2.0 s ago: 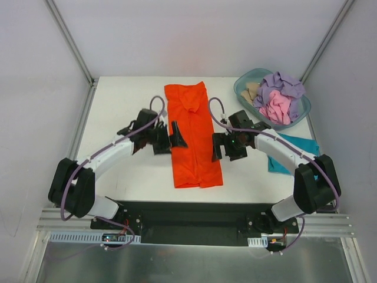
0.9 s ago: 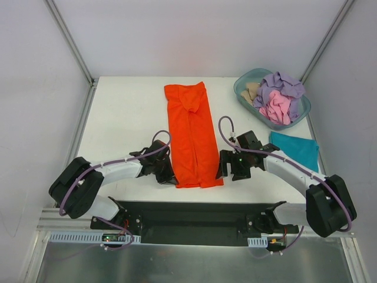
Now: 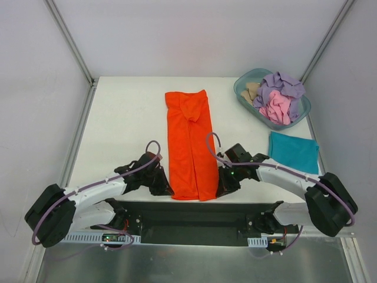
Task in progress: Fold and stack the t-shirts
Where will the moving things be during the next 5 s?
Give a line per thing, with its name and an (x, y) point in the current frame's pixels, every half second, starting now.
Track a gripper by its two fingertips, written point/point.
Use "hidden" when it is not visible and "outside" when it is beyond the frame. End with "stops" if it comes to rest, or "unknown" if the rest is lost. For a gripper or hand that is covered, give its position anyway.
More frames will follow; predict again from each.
orange t-shirt: (191, 146) (190, 135) (190, 128) (190, 126) (190, 125) (190, 125) (190, 125) (190, 125) (190, 128) (190, 140) (190, 148)
robot's left gripper: (174, 193)/(174, 193) (178, 169)/(178, 169) (172, 140)/(172, 140) (173, 128)/(173, 127) (171, 126)/(171, 126) (163, 130)/(178, 122) (154, 141)/(170, 132) (147, 162)/(162, 151) (146, 169)/(161, 158) (145, 174)/(160, 162) (151, 176)/(161, 169)
robot's right gripper: (217, 196)/(217, 196) (206, 165)/(206, 165) (209, 136)/(209, 136) (210, 125)/(210, 125) (208, 124)/(208, 124) (201, 123)/(215, 125) (197, 133)/(213, 133) (183, 131)/(198, 130) (182, 134)/(197, 133) (182, 155)/(197, 152) (193, 171)/(207, 163)

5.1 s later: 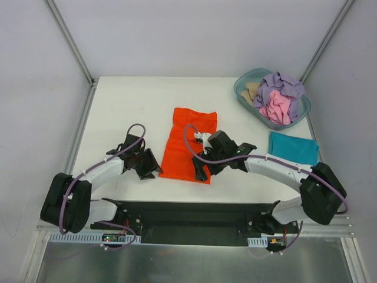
orange t-shirt: (190, 147) (191, 147) (190, 146) (193, 156) (194, 165) (193, 166) (196, 162) (199, 159) stops
robot's left gripper: (155, 176)/(162, 171) (164, 173)/(164, 173) (163, 173)/(163, 173) (158, 171)/(159, 171) (152, 164)/(152, 164) (160, 150)/(160, 149) (177, 131)/(178, 131) (189, 129)/(190, 129) (183, 130)/(199, 124) (182, 134)/(199, 129) (184, 157)/(200, 150)
robot's right gripper: (196, 178)/(210, 169) (198, 191)/(209, 178) (202, 185)/(206, 179) (201, 194)/(201, 194) (193, 198)/(193, 198) (205, 178)/(205, 178) (221, 164)/(221, 164) (226, 162)/(226, 162) (219, 158)/(235, 158) (212, 154)/(225, 153) (207, 156)/(220, 158)

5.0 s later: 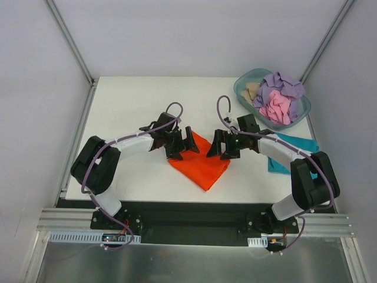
orange t-shirt: (200, 160) (200, 163) (200, 165) (200, 165) (200, 163) (200, 163) (200, 163) (200, 163) (201, 162) (221, 160) (251, 154)
robot's left gripper: (184, 158)/(199, 151) (183, 172)/(199, 165) (183, 145)/(200, 140) (177, 146)/(193, 139) (174, 144)/(190, 137) (136, 136)/(154, 127) (126, 153)/(144, 143) (126, 156)/(145, 147) (126, 157)/(145, 148) (125, 159)/(144, 150) (124, 153)/(143, 143)
robot's right gripper: (207, 156)/(220, 158) (208, 149)/(222, 152) (208, 143)/(220, 142) (209, 159)/(221, 162) (211, 152)/(225, 153) (244, 130)/(264, 133) (224, 160)/(243, 162) (216, 166)/(228, 167) (214, 165)/(215, 165) (243, 156)/(243, 156) (277, 145)/(277, 145)

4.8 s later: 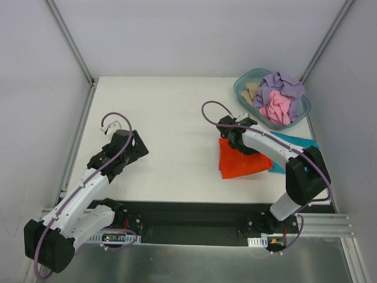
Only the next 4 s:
orange t-shirt: (243, 158) (263, 149) (280, 139) (288, 146) (293, 149) (295, 152) stops
robot's left gripper: (125, 157)/(144, 148) (124, 150)/(144, 140) (124, 150)/(143, 140) (125, 147)/(144, 137) stops
robot's right gripper: (262, 150)/(262, 150) (286, 140)/(286, 140) (293, 132)/(293, 132) (306, 139)/(306, 139) (315, 146)/(315, 146) (308, 149)/(324, 149) (299, 141)/(322, 146) (282, 157)/(302, 164) (279, 157)/(299, 164)

